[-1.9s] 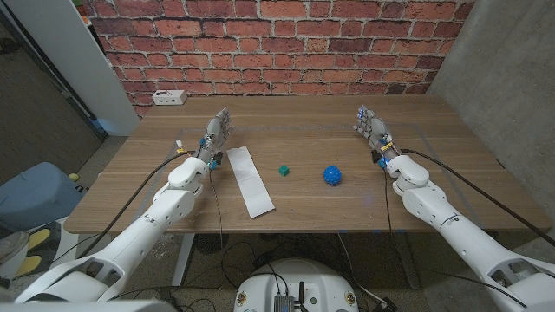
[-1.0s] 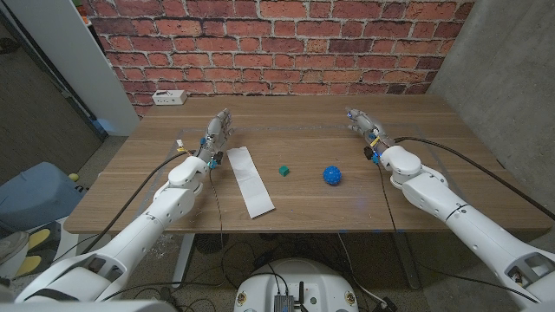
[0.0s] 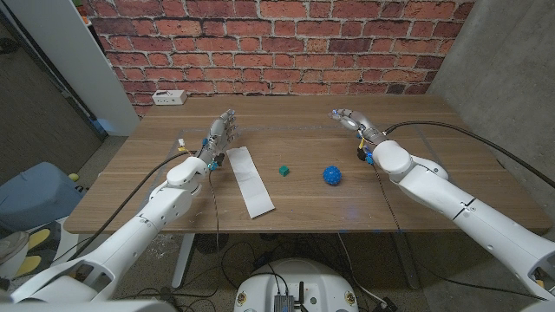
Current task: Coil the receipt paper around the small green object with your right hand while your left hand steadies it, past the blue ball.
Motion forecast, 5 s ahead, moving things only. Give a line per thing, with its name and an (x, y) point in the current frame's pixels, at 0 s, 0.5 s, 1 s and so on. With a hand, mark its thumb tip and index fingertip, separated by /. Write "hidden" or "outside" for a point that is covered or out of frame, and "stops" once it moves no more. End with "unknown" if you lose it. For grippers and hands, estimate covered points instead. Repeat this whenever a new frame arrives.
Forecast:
left robot hand: (238, 132)/(232, 110) (237, 134)/(232, 111) (236, 136)/(232, 113) (235, 138)/(230, 114) (234, 140)/(229, 116) (231, 142)/(227, 118) (229, 144)/(225, 120) (227, 145)/(222, 122) (222, 147)/(216, 124) (217, 148)/(209, 125) (213, 150)/(205, 127)
right robot hand: (340, 121)/(331, 114) (326, 124)/(325, 116) (317, 129)/(318, 120) (311, 137)/(310, 126) (305, 144)/(302, 132) (298, 151)/(293, 137) (294, 157)/(287, 143) (290, 163)/(282, 149) (286, 166)/(277, 155) (284, 170)/(272, 160) (283, 172)/(271, 164)

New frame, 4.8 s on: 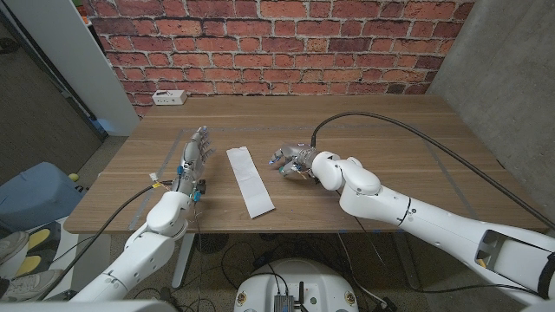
small green cube: (284, 171) (284, 171) (284, 171) (280, 169) (271, 168) (259, 172) (250, 176) stops
left robot hand: (214, 149)/(206, 127) (212, 151)/(204, 128) (210, 152)/(202, 129) (207, 161)/(200, 137) (204, 169)/(196, 146) (200, 171)/(191, 148) stops
right robot hand: (282, 172)/(270, 163) (284, 172)/(273, 166) (287, 172)/(277, 170) (284, 170)/(274, 168) (277, 169)/(266, 166) (265, 173)/(255, 169) (256, 176)/(245, 172) (251, 178)/(240, 174) (250, 179)/(242, 172) (250, 180)/(244, 170) (247, 181)/(245, 168)

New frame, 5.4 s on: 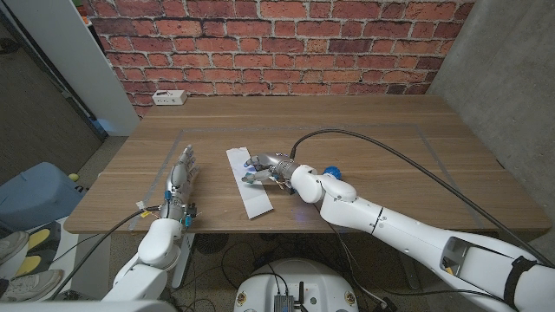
left robot hand: (199, 168)/(191, 146) (204, 164)/(207, 145) (217, 160)/(220, 149) (235, 167)/(237, 160) (246, 176)/(245, 172) (253, 186)/(248, 182) (256, 193)/(250, 191) (258, 198)/(249, 195) (259, 203)/(247, 198) stops
right robot hand: (243, 179)/(245, 165) (243, 171)/(245, 161) (244, 158)/(246, 149) (249, 151)/(250, 143) (251, 150)/(251, 141) (251, 150)/(249, 141) (246, 149)/(245, 141) (242, 148)/(242, 141) (240, 148)/(239, 140) stops

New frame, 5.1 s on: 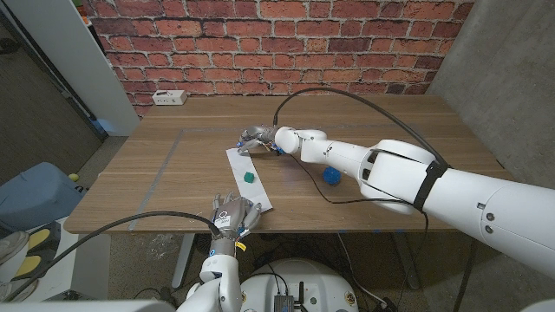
small green cube: (249, 178) (249, 178) (250, 177) (251, 172) (251, 169) (251, 167) (250, 166) (248, 166) (251, 166) (255, 167) (257, 168)
white receipt paper: (249, 182) (249, 182) (250, 181) (250, 176) (251, 172) (251, 170) (250, 169) (250, 173) (253, 172) (255, 171) (257, 169)
left robot hand: (259, 205)/(247, 199) (259, 205)/(248, 200) (259, 205)/(248, 201) (260, 204)/(250, 199) (261, 203)/(251, 198) (262, 201)/(251, 197) (262, 199)/(251, 195) (262, 197)/(251, 193) (264, 196)/(255, 188) (269, 193)/(260, 186) (275, 188)/(265, 188)
right robot hand: (238, 151)/(238, 145) (242, 151)/(241, 146) (246, 150)/(244, 145) (248, 144)/(246, 139) (250, 139)/(247, 135) (251, 136)/(248, 133) (251, 138)/(248, 134) (251, 147)/(248, 143) (255, 148)/(251, 143) (259, 146)/(254, 141) (262, 144)/(258, 140)

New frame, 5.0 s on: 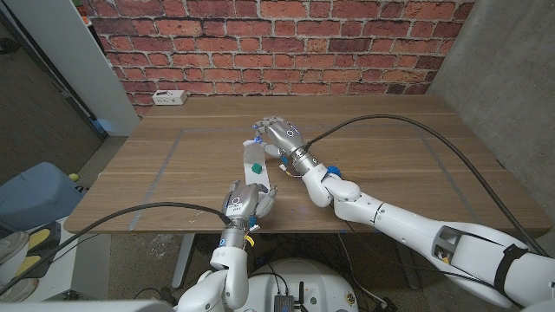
white receipt paper: (257, 169) (257, 171) (256, 174) (254, 177) (253, 179) (251, 180) (249, 181) stops
left robot hand: (275, 188)/(265, 188) (273, 195)/(261, 196) (271, 198)/(259, 200) (271, 196)/(259, 198) (271, 194)/(259, 196) (271, 194)/(259, 193) (268, 193)/(259, 190) (266, 191)/(257, 186) (263, 191)/(253, 184) (261, 193)/(248, 185) (261, 195)/(244, 190)
right robot hand: (262, 144)/(258, 140) (261, 145)/(258, 140) (262, 149)/(258, 145) (264, 160)/(261, 155) (265, 171)/(263, 167) (264, 179)/(262, 176) (264, 183)/(261, 180) (265, 186)/(261, 183) (265, 189)/(260, 184) stops

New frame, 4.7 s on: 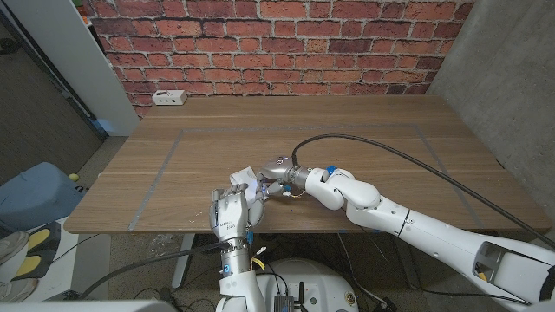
right robot hand: (265, 192)/(260, 186) (265, 192)/(261, 188) (265, 192)/(261, 188) (265, 192)/(261, 187) (265, 189)/(261, 185) (264, 187)/(261, 182) (258, 180)/(255, 172) (256, 170)/(245, 163) (254, 169)/(238, 164) (252, 170)/(233, 168) (251, 171)/(237, 170)

